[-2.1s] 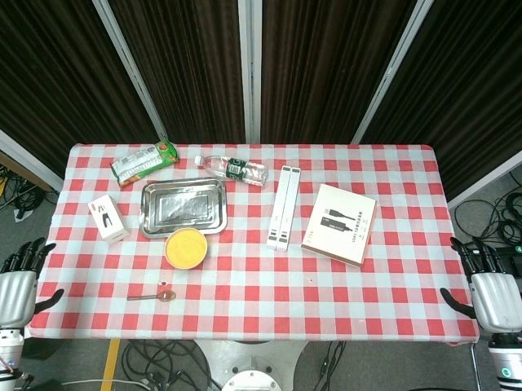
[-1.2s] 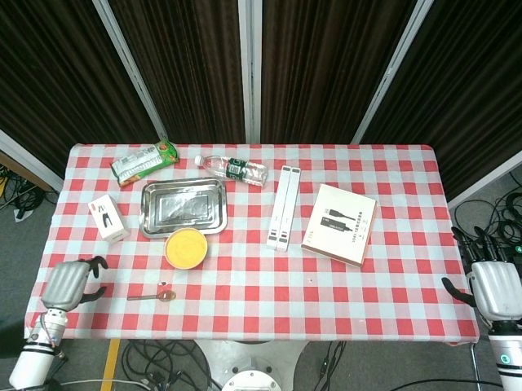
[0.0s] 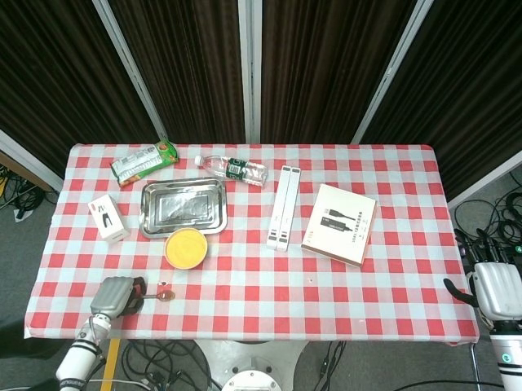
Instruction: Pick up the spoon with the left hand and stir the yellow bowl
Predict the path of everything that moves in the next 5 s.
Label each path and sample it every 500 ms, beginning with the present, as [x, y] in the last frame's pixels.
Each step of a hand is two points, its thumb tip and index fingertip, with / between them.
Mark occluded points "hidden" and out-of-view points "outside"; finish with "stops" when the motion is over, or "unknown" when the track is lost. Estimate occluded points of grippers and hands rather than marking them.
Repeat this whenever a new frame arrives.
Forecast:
clear plastic spoon: [153, 296] [148, 289] [155, 252] [164, 244] [167, 245] [168, 246] [168, 246] [167, 246] [166, 243] [166, 236] [173, 235]
left robot hand: [143, 300]/[144, 293] [138, 291]/[140, 285] [145, 251]/[147, 246] [154, 244]/[157, 238] [157, 244]/[161, 235] [157, 245]/[160, 238] [159, 246]/[162, 239] [159, 246]/[162, 239] [158, 243]/[162, 237] [161, 234]/[168, 227] [170, 231]/[178, 225]
right robot hand: [445, 279]/[455, 230] [447, 279]/[458, 229] [450, 275]/[461, 225] [454, 277]/[466, 226] [459, 273]/[474, 223] [463, 270]/[480, 221] [463, 272]/[479, 223] [464, 273]/[480, 224] stops

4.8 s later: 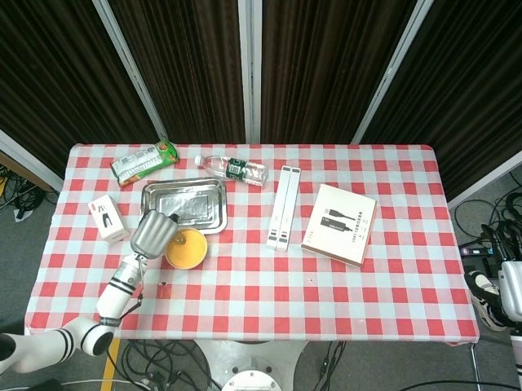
clear plastic spoon: [170, 232] [177, 239] [180, 242] [174, 237] [170, 234] [171, 232] [180, 241] [176, 240] [167, 237] [167, 237] [174, 238]
left robot hand: [166, 229]/[175, 222] [175, 235]/[184, 230] [178, 238]/[186, 233] [170, 232]/[178, 225] [166, 230]/[175, 224] [170, 228]/[178, 222] [179, 236]/[188, 232] [173, 236]/[182, 229] [161, 233]/[169, 224] [163, 232]/[172, 225] [170, 232]/[179, 227]

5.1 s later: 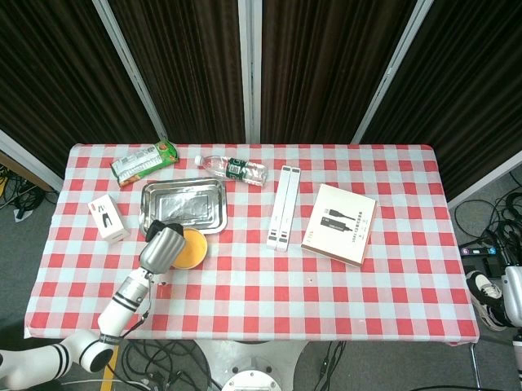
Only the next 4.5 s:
clear plastic spoon: [175, 238] [177, 236] [184, 235] [183, 238] [178, 234] [176, 233] [171, 226] [164, 211] stops
left robot hand: [172, 232]/[181, 227] [175, 230]/[183, 226] [181, 229]/[190, 224] [180, 233]/[189, 228] [174, 227]/[183, 223] [173, 227]/[181, 222] [164, 222]/[170, 214] [154, 214]/[155, 204] [136, 213]/[136, 196] [105, 209]/[104, 186]

